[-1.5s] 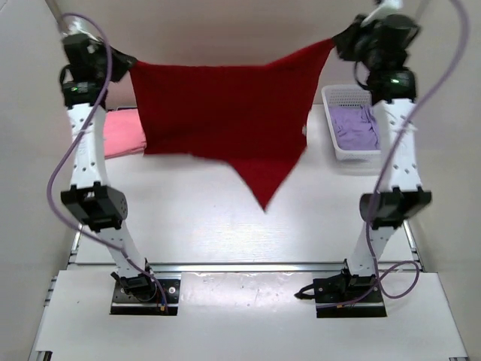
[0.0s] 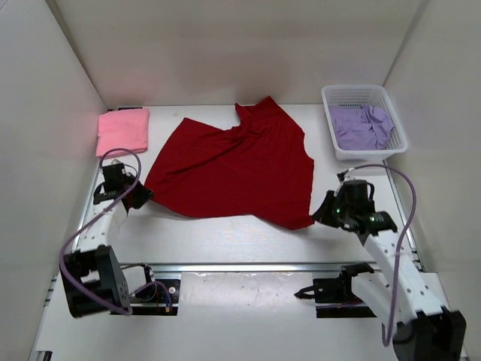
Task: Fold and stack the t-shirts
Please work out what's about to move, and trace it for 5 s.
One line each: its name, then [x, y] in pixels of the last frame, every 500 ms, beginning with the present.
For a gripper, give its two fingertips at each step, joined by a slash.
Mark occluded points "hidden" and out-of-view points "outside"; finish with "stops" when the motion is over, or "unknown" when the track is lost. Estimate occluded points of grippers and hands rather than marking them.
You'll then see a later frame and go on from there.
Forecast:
dark red t-shirt: [239, 168] [240, 159] [239, 153] [239, 152] [239, 152] [239, 152] [239, 152] [240, 154] [244, 168] [245, 174] [245, 174]
robot's left gripper: [152, 195]/[152, 195] [154, 177]/[154, 177] [153, 173]/[153, 173] [152, 172]/[154, 169] [151, 180]/[153, 175] [150, 200]/[152, 193] [153, 194]/[153, 192] [153, 188]/[153, 188] [151, 209]/[151, 208] [149, 204]/[156, 192] [200, 186]/[206, 182]
robot's right gripper: [313, 217]/[313, 217] [307, 161]/[307, 161] [303, 139]/[303, 139] [303, 139]/[303, 139] [306, 141]/[306, 141] [311, 178]/[316, 181] [304, 182]/[310, 185] [310, 180]/[310, 180] [321, 210]/[321, 210] [321, 211]/[329, 216] [311, 209]/[311, 209]

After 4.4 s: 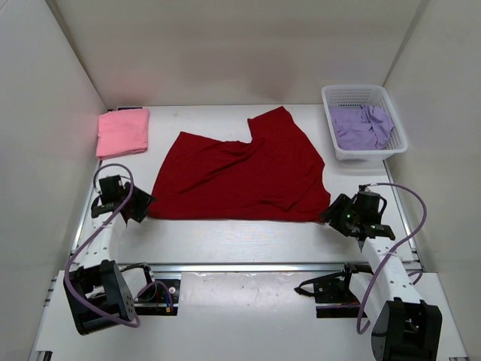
robot's left gripper: [149, 210]/[156, 198] [199, 186]/[206, 182] [185, 208]/[191, 203] [201, 191]/[207, 187] [204, 201]/[210, 198] [203, 203]/[209, 200] [204, 201]/[210, 198] [205, 202]/[211, 199] [205, 201]/[211, 198] [205, 201]/[211, 197] [202, 197]/[208, 193]
robot's right gripper: [320, 215]/[328, 221] [307, 207]/[307, 207] [314, 210]/[316, 211] [292, 204]/[299, 207] [288, 201]/[293, 203] [278, 176]/[279, 177] [271, 172]/[274, 172] [267, 183]/[273, 182] [268, 184]/[270, 183] [268, 175]/[268, 175] [264, 174]/[272, 175]

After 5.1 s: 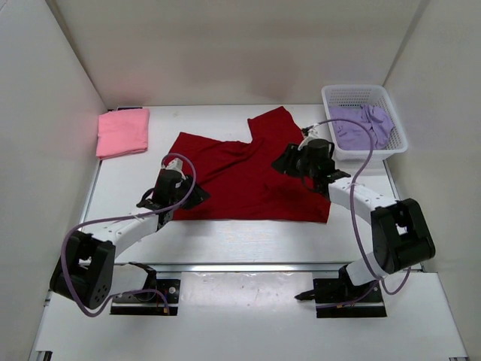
dark red t-shirt: [245, 174] [245, 174] [245, 174] [245, 177] [243, 185] stops
robot's left gripper: [204, 198]/[210, 195] [207, 200]/[213, 197] [206, 202]/[212, 199] [192, 204]/[196, 199] [184, 222]/[186, 217] [190, 172]/[196, 166] [176, 155]/[184, 149] [169, 145]/[177, 140] [171, 144]/[177, 142] [172, 148]/[173, 147] [173, 147]/[174, 146]
robot's right gripper: [271, 164]/[277, 166] [266, 183]/[266, 183] [263, 174]/[266, 174] [285, 209]/[285, 209] [291, 220]/[291, 220] [290, 216]/[290, 216] [280, 171]/[280, 171] [276, 159]/[276, 159] [274, 159]/[274, 159] [283, 142]/[286, 143] [277, 117]/[289, 119]

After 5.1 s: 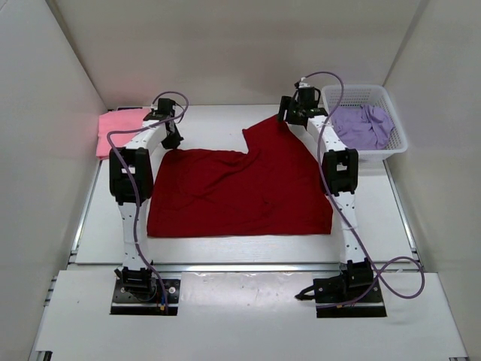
dark red t-shirt: [243, 188] [243, 187] [242, 188] [240, 191] [239, 197] [240, 202] stops
robot's left gripper: [174, 147]/[175, 146] [177, 143]/[177, 142] [170, 145]/[170, 145] [163, 147]/[164, 146] [161, 157]/[162, 157] [154, 168]/[155, 168] [156, 191]/[156, 190] [149, 193]/[154, 185] [173, 185]/[176, 182] [180, 195]/[182, 193] [181, 192]/[183, 190]
robot's right gripper: [278, 117]/[291, 119] [279, 121]/[283, 122] [286, 110]/[286, 110] [287, 133]/[287, 133] [308, 154]/[308, 154] [314, 174]/[314, 174] [312, 201]/[312, 201] [313, 210]/[316, 212] [279, 184]/[287, 185] [275, 184]/[279, 184] [277, 197]/[277, 197]

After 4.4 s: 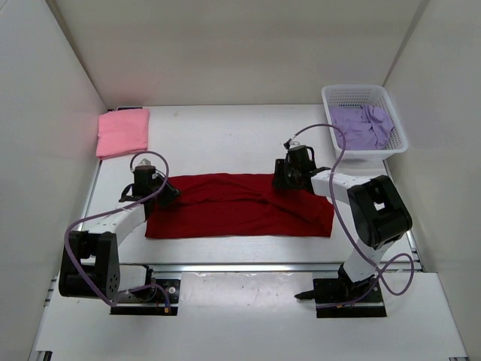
robot's left gripper: [179, 194]/[181, 191] [181, 192]/[183, 190] [182, 191]/[185, 189] [172, 191]/[175, 188] [157, 200]/[162, 194] [153, 203]/[158, 197] [156, 204]/[160, 199] [153, 204]/[156, 200] [152, 210]/[157, 204] [154, 212]/[159, 207] [157, 206]/[157, 205]
robot's right gripper: [273, 183]/[280, 183] [276, 194]/[276, 194] [268, 224]/[273, 223] [288, 211]/[289, 211] [288, 199]/[292, 199] [283, 200]/[287, 201] [284, 198]/[288, 199] [283, 200]/[287, 200] stops

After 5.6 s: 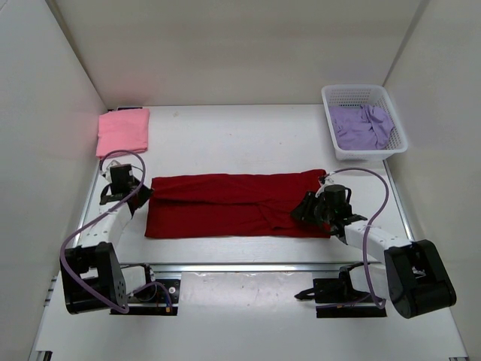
dark red t-shirt: [240, 205] [240, 205] [240, 205] [237, 206] [227, 190] [213, 167] [213, 167] [216, 169] [251, 186] stops
robot's left gripper: [149, 194]/[149, 193] [151, 210]/[156, 204] [179, 182]/[184, 178] [176, 194]/[179, 189] [207, 168]/[207, 168] [200, 187]/[200, 186] [195, 191]/[196, 191] [196, 193]/[197, 193] [203, 217]/[206, 217] [196, 243]/[209, 242] [196, 246]/[211, 243]
robot's right gripper: [292, 213]/[296, 214] [296, 212]/[300, 213] [300, 215]/[300, 215] [294, 199]/[295, 200] [253, 149]/[254, 150] [246, 132]/[252, 132] [226, 201]/[235, 200] [225, 192]/[225, 192] [277, 200]/[284, 203] [276, 238]/[284, 240] [274, 250]/[281, 251]

